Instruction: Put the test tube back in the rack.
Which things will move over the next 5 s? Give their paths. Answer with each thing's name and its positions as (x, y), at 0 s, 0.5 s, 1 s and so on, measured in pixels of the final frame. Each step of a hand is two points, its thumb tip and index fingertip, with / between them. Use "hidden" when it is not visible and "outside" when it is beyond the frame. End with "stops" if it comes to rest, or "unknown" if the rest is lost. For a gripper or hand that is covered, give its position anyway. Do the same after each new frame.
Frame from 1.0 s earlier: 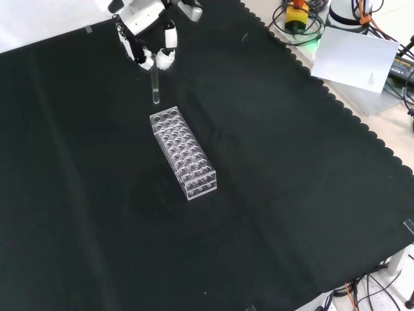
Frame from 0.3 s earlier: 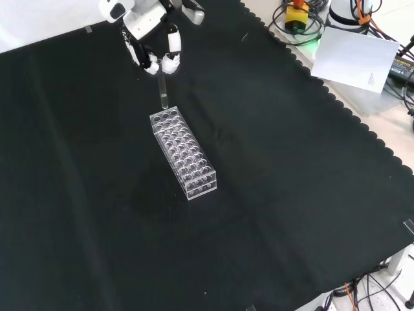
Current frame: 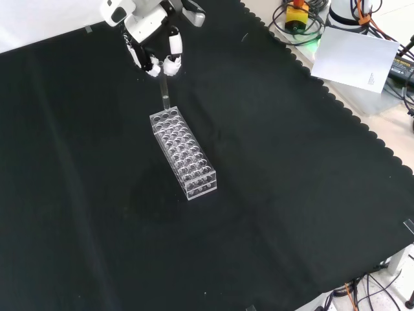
clear test tube: (164, 86) (166, 88) (168, 90) (166, 92) (164, 94) (162, 95) (161, 97) (161, 99) (163, 101) (165, 104) (166, 107)
white robot hand: (167, 69)/(157, 71) (169, 71)/(159, 73) (169, 74)/(160, 76) (168, 75)/(158, 77) (165, 78)/(155, 79) (162, 79)/(153, 81) (161, 80)/(152, 82) (163, 82)/(154, 85) (166, 85)/(157, 87) (168, 88)/(159, 90) (169, 91)/(160, 94)

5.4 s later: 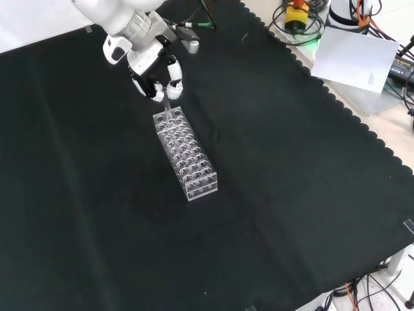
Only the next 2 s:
clear test tube: (168, 110) (169, 111) (174, 115) stops
white robot hand: (170, 94)/(161, 97) (172, 95)/(163, 98) (176, 100)/(168, 103) (175, 94)/(153, 99) (173, 89)/(140, 96)

